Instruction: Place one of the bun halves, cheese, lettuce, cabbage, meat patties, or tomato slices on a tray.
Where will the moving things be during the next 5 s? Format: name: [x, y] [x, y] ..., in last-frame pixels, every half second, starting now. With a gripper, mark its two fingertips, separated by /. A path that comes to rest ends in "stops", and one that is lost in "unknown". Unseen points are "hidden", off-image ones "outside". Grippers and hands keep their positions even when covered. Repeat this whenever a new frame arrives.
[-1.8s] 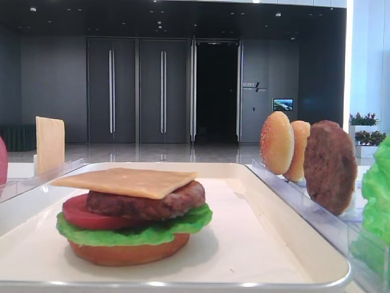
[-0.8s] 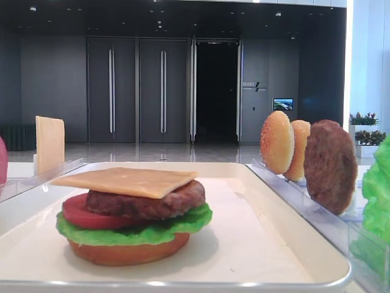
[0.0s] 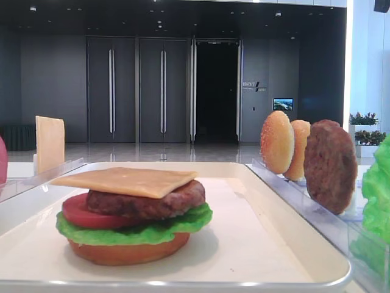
sesame top bun: [277, 143] [277, 143] [277, 143] [277, 143] [277, 143] [277, 143] [276, 142] [280, 108] [294, 63] [331, 33] [369, 2]
robot's right gripper: [384, 21]/outside [307, 34]/[335, 37] [252, 70]/[283, 75] [260, 97]/[290, 101] [253, 120]/[283, 125] [250, 129]/[279, 133] [254, 141]/[277, 144] [261, 131]/[276, 133] [269, 54]/[285, 57] [277, 19]/[294, 23] outside

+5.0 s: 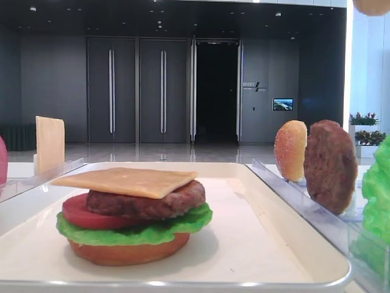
sesame top bun: [372, 0] hidden [349, 0] [193, 10] [81, 17] [99, 37] [109, 93] [108, 125] [107, 132] [110, 134] [113, 133]
robot's right gripper: outside outside outside outside outside/[106, 17] [96, 8]/[115, 44] [99, 78]/[118, 109] [94, 102]/[112, 130] [94, 108]/[112, 136] [97, 109]/[115, 136] [99, 109]/[117, 135]

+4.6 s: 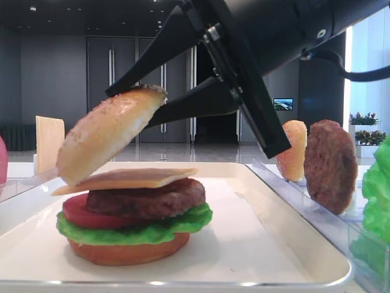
sesame top bun: [110, 134] [113, 133] [116, 136] [124, 144] [132, 152] [139, 159] [142, 163] [143, 166] stops
robot's right gripper: [98, 110]/[116, 137] [100, 109]/[118, 136] [103, 113]/[121, 138] [100, 107]/[130, 148] [111, 127]/[151, 171] [141, 122]/[183, 158] [180, 76]/[222, 106] outside outside outside outside

